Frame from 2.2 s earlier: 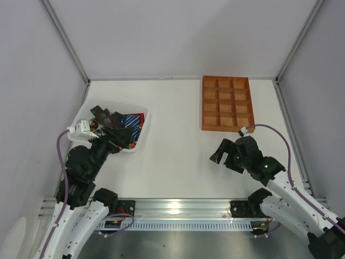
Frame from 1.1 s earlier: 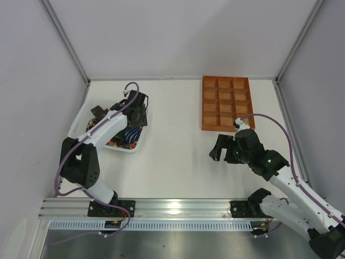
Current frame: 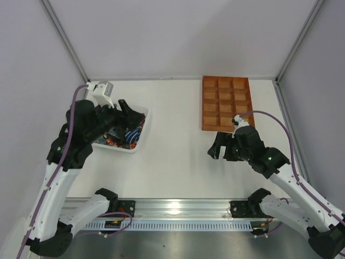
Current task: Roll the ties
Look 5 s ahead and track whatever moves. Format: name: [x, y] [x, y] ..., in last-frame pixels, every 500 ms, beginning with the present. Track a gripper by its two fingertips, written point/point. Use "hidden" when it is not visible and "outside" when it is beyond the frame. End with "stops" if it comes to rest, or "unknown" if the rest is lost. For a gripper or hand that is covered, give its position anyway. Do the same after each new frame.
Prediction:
navy striped tie: [132, 129] [131, 131] [129, 129] [122, 124] [121, 118] [149, 119] [186, 149] [180, 164] [175, 153] stops
robot's left gripper: [132, 114]/[145, 115] [130, 132]/[141, 131] [131, 134]/[131, 134] [106, 118]/[106, 118] [106, 112]/[106, 112] [137, 108]/[137, 108] [196, 137]/[196, 137] [164, 153]/[173, 151] [146, 162]/[157, 159] [136, 162]/[148, 157] [125, 161]/[139, 154]
robot's right gripper: [209, 152]/[226, 153] [211, 153]/[228, 154] [211, 154]/[227, 155] [210, 156]/[227, 158] [209, 157]/[226, 159] [208, 157]/[224, 158] [214, 148]/[230, 152] [210, 158]/[225, 161] [192, 179]/[208, 185] [184, 166]/[195, 179] [179, 173]/[190, 184]

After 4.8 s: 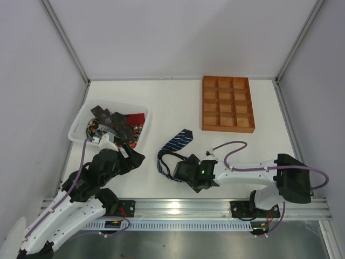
navy striped tie: [175, 153] [175, 153] [175, 153] [175, 152] [164, 151] [151, 165] [162, 171] [172, 177] [180, 182] stops
robot's left gripper: [130, 162]/[143, 156] [123, 163]/[137, 156] [121, 162]/[133, 155] [120, 161]/[132, 154] [123, 156]/[135, 151] [116, 154]/[125, 149] [144, 153]/[151, 152] [167, 168]/[172, 168] [172, 177]/[174, 177] [164, 184]/[170, 184] [157, 192]/[165, 193]
robot's right gripper: [180, 171]/[191, 182] [183, 172]/[192, 181] [184, 174]/[193, 182] [188, 174]/[188, 174] [175, 131]/[176, 131] [150, 144]/[150, 143] [198, 159]/[199, 159] [222, 153]/[234, 158] [220, 152]/[222, 153] [222, 159]/[224, 160] [219, 163]/[225, 165]

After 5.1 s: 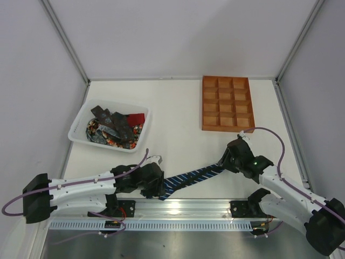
robot's left gripper: [157, 192]/[165, 193] [160, 195]/[164, 196] [158, 187]/[158, 187] [152, 185]/[152, 185] [157, 182]/[162, 182] [174, 178]/[175, 179] [173, 176]/[175, 176] [174, 175]/[177, 175] [198, 168]/[199, 168] [211, 167]/[212, 167] [210, 171]/[210, 171]
robot's right gripper: [219, 162]/[224, 165] [219, 160]/[224, 162] [219, 160]/[225, 163] [219, 161]/[225, 164] [219, 164]/[223, 166] [210, 165]/[210, 165] [212, 165]/[212, 165] [207, 170]/[207, 170] [217, 161]/[217, 161] [227, 160]/[227, 160] [233, 164]/[233, 164]

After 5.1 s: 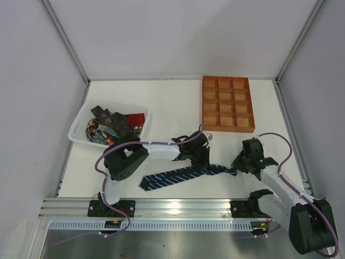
navy striped tie: [183, 175] [180, 176] [177, 176] [176, 176] [174, 177] [172, 177] stops
robot's left gripper: [209, 171]/[210, 171] [205, 172]/[207, 172] [206, 168]/[209, 169] [202, 170]/[205, 170] [203, 171]/[204, 172] [203, 172]/[204, 172] [207, 170]/[208, 170] [211, 171]/[212, 171] [210, 171]/[211, 171] stops
robot's right gripper: [233, 164]/[233, 164] [229, 160]/[237, 166] [225, 168]/[233, 175] [225, 167]/[230, 171] [223, 162]/[225, 163] [218, 162]/[220, 162] [221, 160]/[223, 160] [219, 162]/[221, 162] [210, 162]/[216, 162] [217, 157]/[230, 161] [224, 163]/[234, 169]

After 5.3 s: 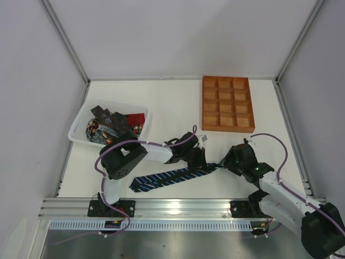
robot's left gripper: [208, 172]/[208, 172] [208, 172]/[208, 172] [207, 172]/[208, 172] [200, 171]/[203, 171] [183, 172]/[189, 173] [151, 180]/[158, 180] [148, 186]/[152, 186] [152, 188]/[155, 187] [153, 186]/[153, 186] [151, 178]/[151, 178] [146, 179]/[150, 179]
robot's right gripper: [221, 162]/[229, 166] [221, 161]/[222, 161] [216, 157]/[217, 157] [223, 158]/[224, 158] stops

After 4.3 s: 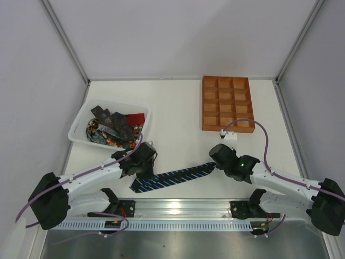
navy striped tie: [172, 178] [172, 178] [172, 178] [171, 178] [170, 178] [167, 179] [166, 180] [165, 180] [165, 180] [164, 181] [162, 181]
robot's left gripper: [153, 177]/[153, 177] [149, 177]/[149, 177] [148, 175]/[156, 173] [194, 161]/[194, 161] [205, 166]/[205, 166] [205, 168]/[205, 168] [199, 167]/[204, 166] [198, 160]/[204, 159] [199, 161]/[204, 160] [198, 158]/[203, 163] [203, 162]/[204, 165]
robot's right gripper: [221, 159]/[222, 159] [221, 159]/[222, 159] [222, 159]/[223, 159] [221, 158]/[222, 158] [219, 158]/[220, 158] [214, 161]/[215, 160] [212, 158]/[213, 157] [211, 157]/[211, 156] stops

